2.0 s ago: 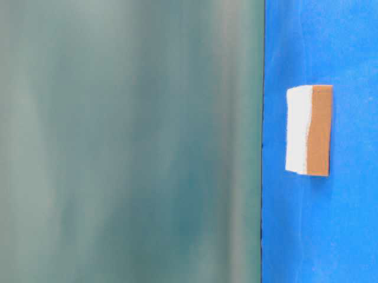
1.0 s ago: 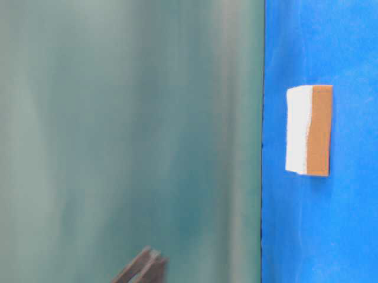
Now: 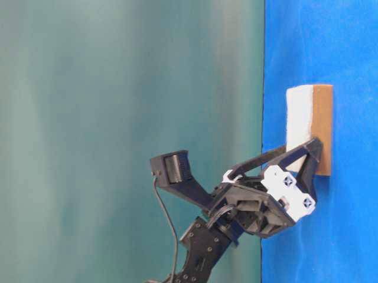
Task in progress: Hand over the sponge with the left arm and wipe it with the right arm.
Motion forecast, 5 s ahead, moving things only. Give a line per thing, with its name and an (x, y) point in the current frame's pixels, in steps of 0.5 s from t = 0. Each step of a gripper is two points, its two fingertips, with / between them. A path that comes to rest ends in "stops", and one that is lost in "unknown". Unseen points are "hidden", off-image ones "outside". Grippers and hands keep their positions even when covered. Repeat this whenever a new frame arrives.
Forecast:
orange and white sponge: (309, 130) (307, 137) (295, 143) (228, 141) (231, 140) (231, 140) (231, 140) (239, 142) (238, 142) (236, 135) (222, 125)
left gripper: (320, 142)/(292, 146) (313, 150)/(297, 151) (296, 156)/(289, 156) (233, 159)/(225, 158) (236, 160)/(227, 159) (236, 160)/(227, 159) (237, 160)/(228, 159) (239, 161)/(230, 160) (237, 158)/(225, 156) (227, 183)/(210, 170) (197, 254)/(181, 228)
right gripper: outside outside outside outside outside (140, 64)/(135, 68) (206, 120)/(196, 125) (240, 128)/(227, 130) (238, 126)/(229, 127) (235, 120)/(227, 121) (221, 109)/(214, 110)

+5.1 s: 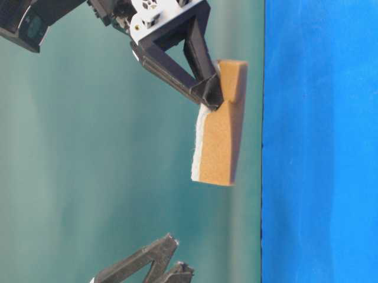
orange and white sponge: (220, 123) (327, 121) (364, 117) (333, 113) (323, 109) (376, 105) (355, 105) (306, 109) (336, 112) (377, 104) (363, 105)
right gripper: (218, 107)/(211, 108) (322, 107)/(314, 107) (360, 106)/(351, 107) (330, 103)/(322, 104) (321, 98)/(315, 99) (375, 90)/(366, 91) (349, 94)/(340, 95) (303, 99)/(297, 100) (333, 99)/(327, 100) (377, 88)/(377, 90) (361, 92)/(358, 93)

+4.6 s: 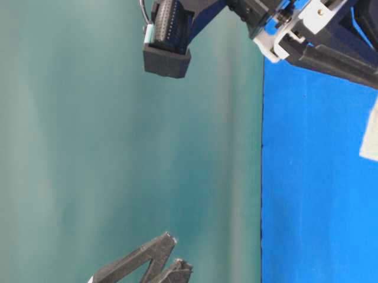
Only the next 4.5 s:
orange and white sponge: (377, 103) (358, 106) (341, 108) (343, 108) (346, 109) stops
left gripper: (190, 264)/(174, 238) (190, 265)/(174, 238) (190, 266)/(174, 238) (190, 266)/(173, 238) (190, 266)/(173, 238) (190, 267)/(173, 238) (183, 269)/(169, 240) (132, 282)/(133, 265) outside outside
right gripper: (377, 88)/(377, 90) (354, 93)/(350, 95) (332, 97)/(324, 99) (322, 95)/(307, 98) (312, 93)/(290, 97) (272, 85)/(252, 91) (208, 70)/(195, 77) (160, 30)/(152, 39) outside outside

